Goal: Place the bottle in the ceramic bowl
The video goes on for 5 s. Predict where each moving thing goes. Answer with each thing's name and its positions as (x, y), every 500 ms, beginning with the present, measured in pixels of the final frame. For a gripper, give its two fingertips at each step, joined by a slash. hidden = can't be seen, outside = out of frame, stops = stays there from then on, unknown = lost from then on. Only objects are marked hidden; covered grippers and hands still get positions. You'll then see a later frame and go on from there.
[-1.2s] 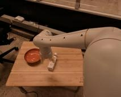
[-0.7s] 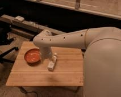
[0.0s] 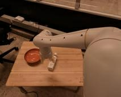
small white bottle: (52, 62) (52, 62) (52, 62) (52, 62) (52, 62) (52, 62) (52, 62) (52, 62) (52, 62) (52, 62) (51, 61)
robot's right gripper: (42, 64)/(54, 62) (42, 64)/(54, 62) (42, 64)/(54, 62) (44, 63)/(56, 62) (45, 63)/(56, 62) (46, 64)/(56, 63) (45, 64)/(55, 64) (46, 63)/(55, 63) (46, 63)/(56, 62) (50, 64)/(54, 64) (51, 62)/(52, 62)

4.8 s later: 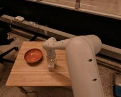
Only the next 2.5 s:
small white bottle: (52, 62) (49, 58) (42, 55) (35, 55) (30, 54) (32, 53)
robot's right gripper: (52, 63)/(52, 63) (50, 59)/(50, 59) (43, 56)/(44, 56) (35, 56)/(36, 56) (30, 55)/(31, 55) (28, 55)/(36, 52)

